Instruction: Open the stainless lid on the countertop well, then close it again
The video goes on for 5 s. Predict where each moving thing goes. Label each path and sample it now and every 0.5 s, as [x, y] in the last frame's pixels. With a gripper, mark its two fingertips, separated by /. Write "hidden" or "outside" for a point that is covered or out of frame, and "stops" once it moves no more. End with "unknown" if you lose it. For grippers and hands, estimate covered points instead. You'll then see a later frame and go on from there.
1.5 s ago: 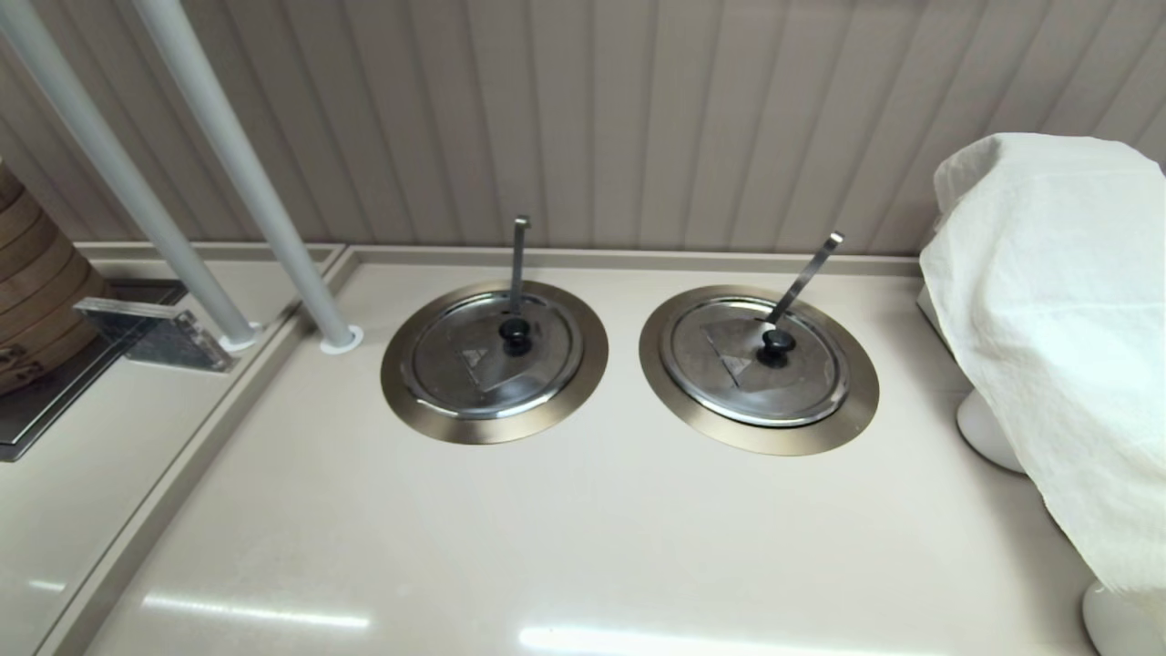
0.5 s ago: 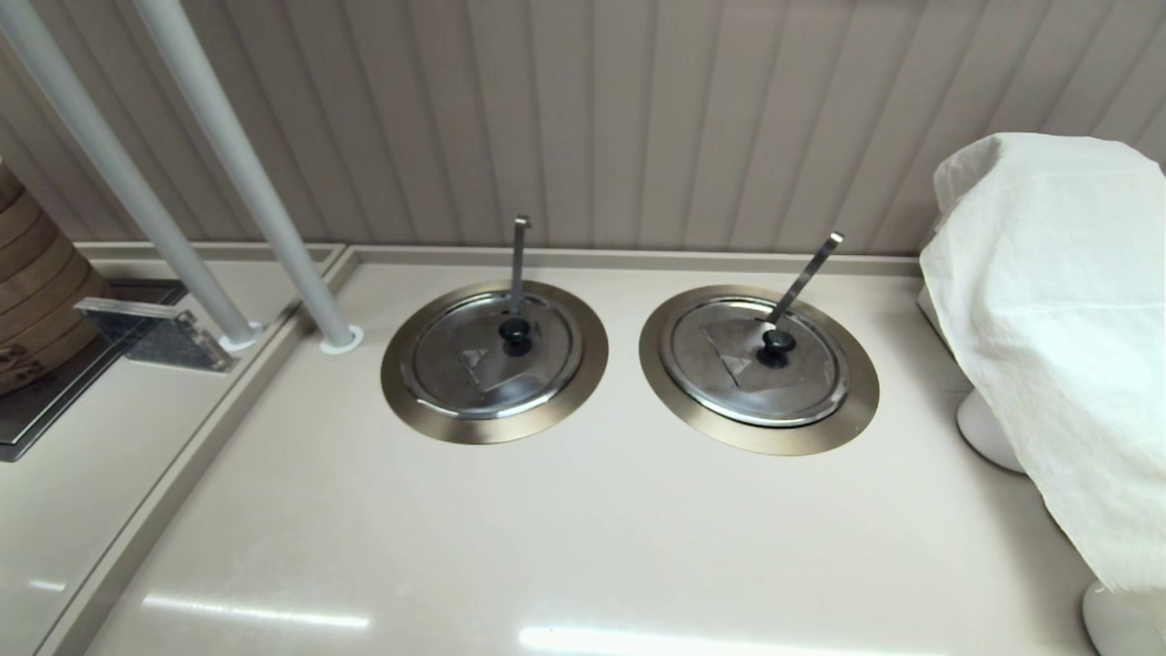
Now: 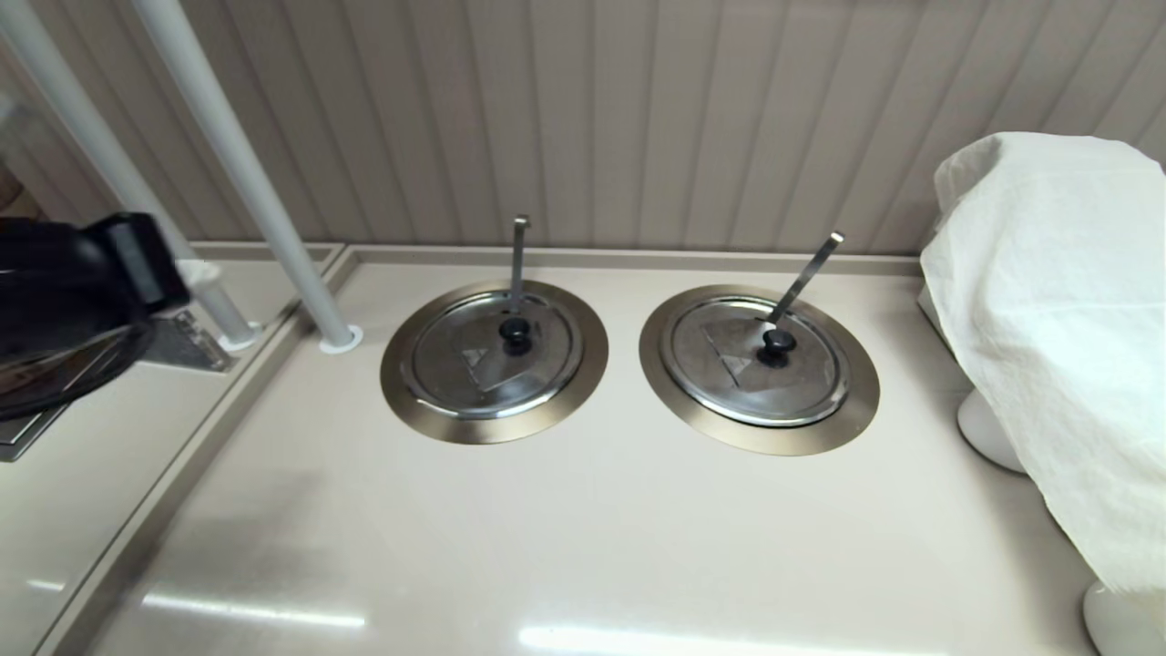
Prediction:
robot's left gripper: [217, 276]/[221, 274] [442, 276]/[446, 275] [482, 299]/[485, 299] [494, 310]/[497, 310] [497, 319]/[500, 319] [501, 315]/[503, 315] [494, 320]/[508, 319] [483, 321]/[536, 315] [469, 330]/[534, 319] [468, 335]/[537, 323] [466, 345]/[537, 337]

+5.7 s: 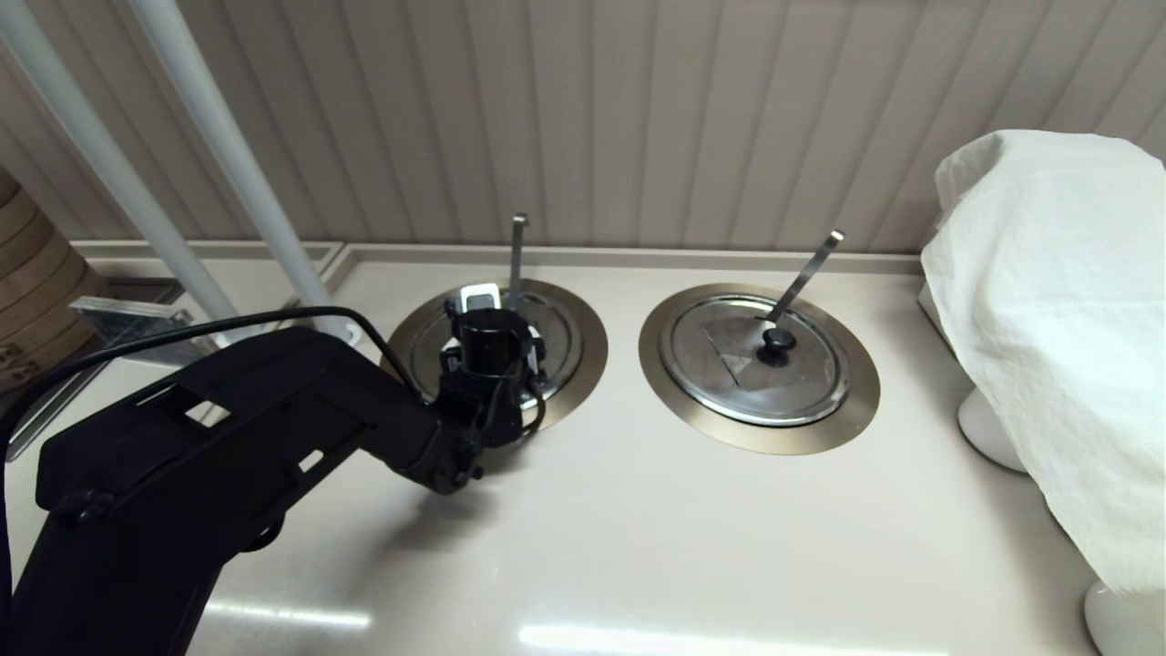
hinged stainless lid with black knob: [499, 344] [495, 341] [490, 338] [486, 335] [479, 335] [471, 335] [456, 341] stops
robot's left gripper: [460, 341]/[533, 332] [455, 335]/[528, 325] [436, 331]/[512, 319] [428, 320]/[506, 311] [419, 322]/[499, 312] [389, 329]/[474, 317] [331, 362]/[429, 347] [233, 341]/[352, 313] [363, 206]/[471, 176] [515, 268]/[598, 251] [523, 326]/[601, 313]

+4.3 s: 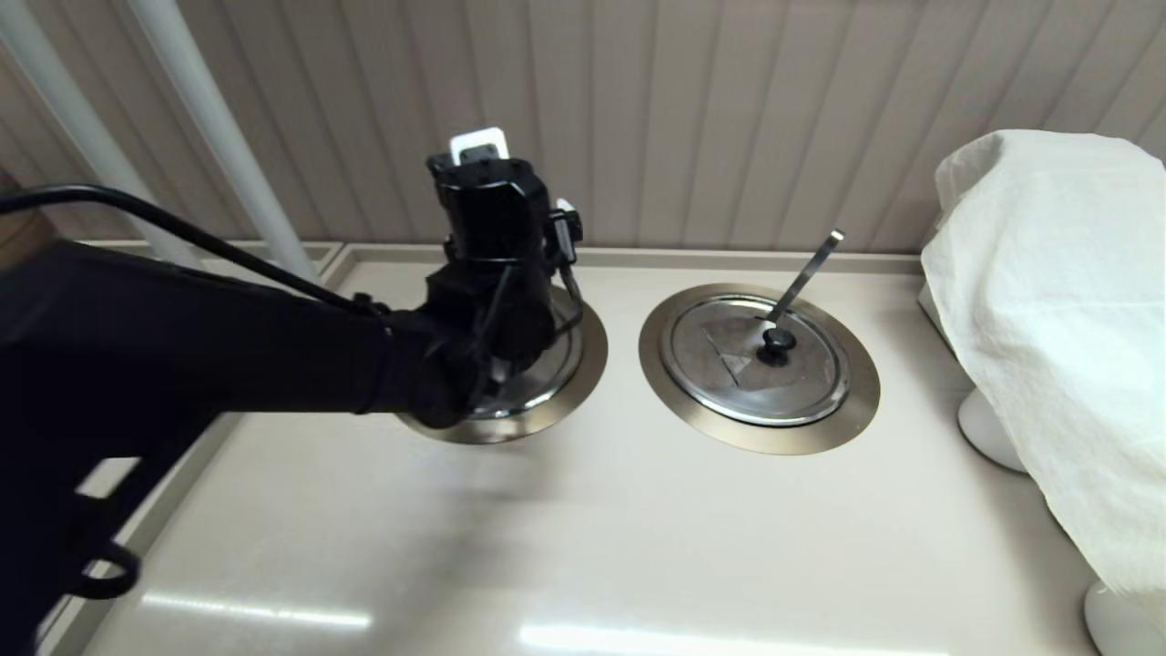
hinged stainless lid with black knob: [450, 343] [450, 343] [447, 343] [429, 345] [415, 357] stops
robot's left gripper: [470, 225]/[563, 204] [526, 304]/[606, 290] [508, 339]/[586, 326] [481, 366]/[558, 352] [456, 375]/[533, 361] [415, 381]/[491, 365] [396, 383]/[472, 365] [406, 330]/[488, 316] [449, 268]/[526, 260] [463, 275]/[534, 284] [485, 274]/[551, 276]

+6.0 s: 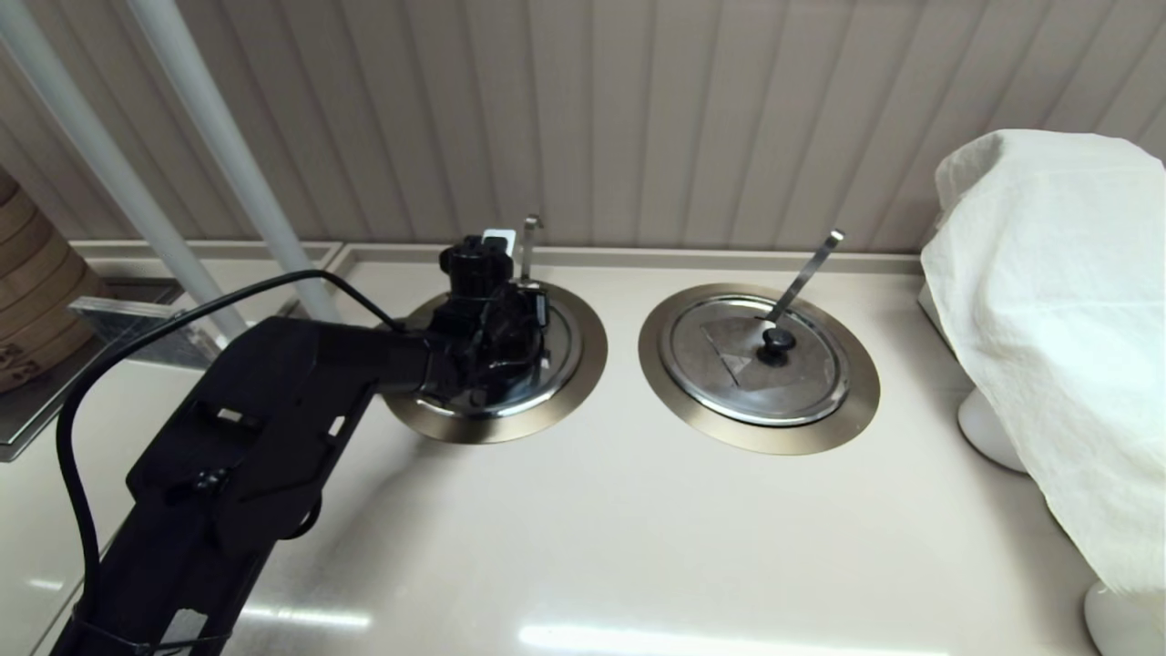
metal ladle with hooked handle: [523, 290] [518, 288] [502, 273] [500, 262] [509, 254] [499, 259] [487, 267] [484, 273] [493, 265] stops
robot's left gripper: [523, 287]/[535, 287] [524, 289]/[533, 289] [513, 269]/[523, 269] [512, 254]/[515, 254] [531, 235]/[534, 236] [515, 275]/[518, 276] [499, 234]/[502, 235] [506, 273]/[509, 273] [490, 253]/[493, 253] [510, 265]/[513, 265] [500, 269]/[503, 269]

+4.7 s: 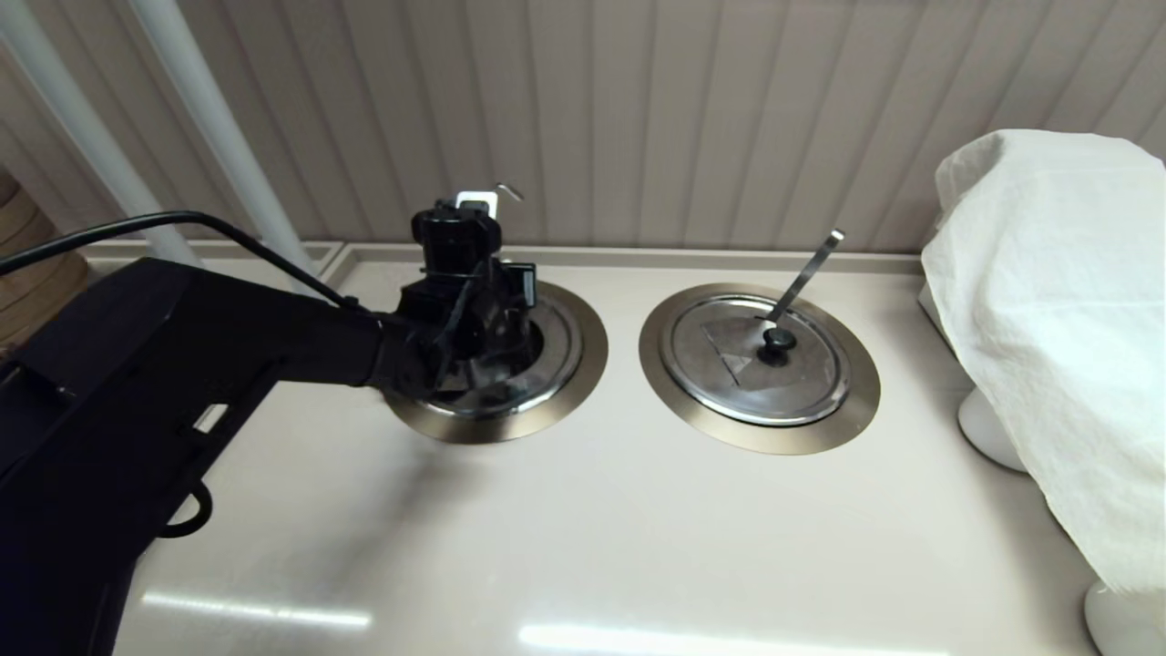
metal ladle with hooked handle: [494, 268] [488, 261] [495, 266] [492, 273] [492, 276] [515, 280] [544, 287] [559, 304] stops
robot's left gripper: [509, 265]/[512, 265] [493, 257]/[496, 258] [511, 249]/[514, 249] [497, 283]/[500, 283] [490, 257]/[493, 257] [506, 276]/[509, 277] [485, 274]/[531, 277] [461, 262]/[528, 266] [342, 264]/[435, 249] [320, 383]/[404, 324] [339, 427]/[410, 365]

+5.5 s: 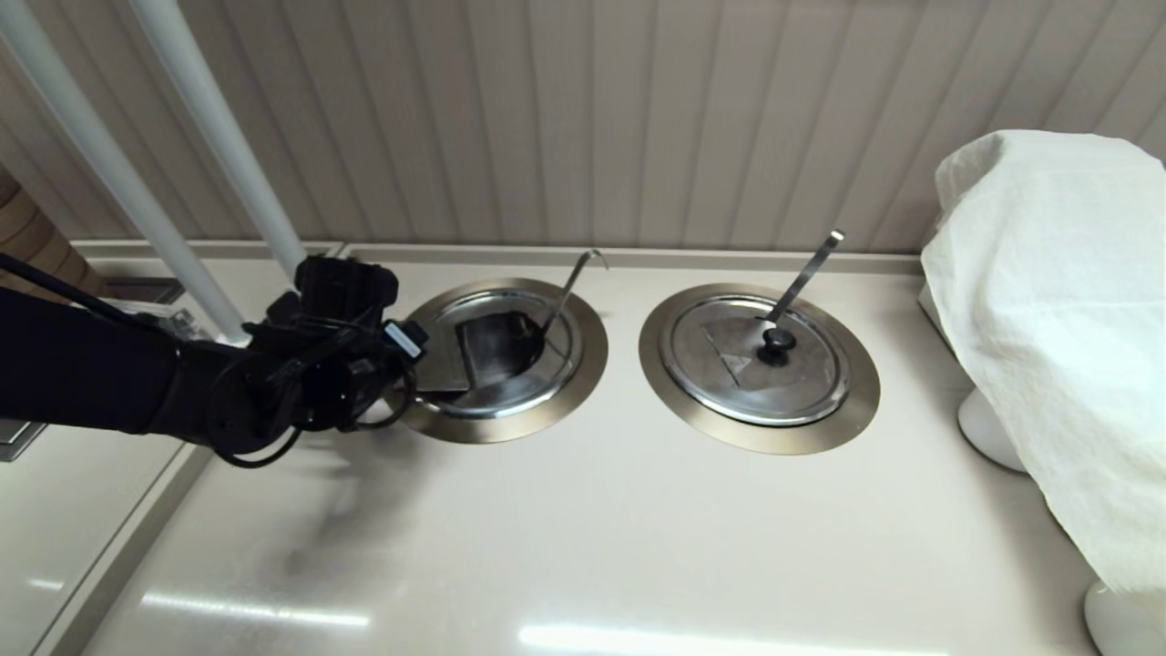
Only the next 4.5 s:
hinged stainless lid with black knob: [415, 357] [417, 357] [423, 354] [424, 350] [439, 342] [474, 341] [499, 343] stops
robot's left gripper: [361, 394]/[426, 336] [376, 369]/[440, 315] [389, 367]/[451, 314] [387, 344]/[449, 290] [398, 297]/[462, 245] [473, 285]/[538, 239] [488, 298]/[557, 257] [469, 284]/[545, 281] [499, 293]/[566, 312] [517, 298]/[582, 316]

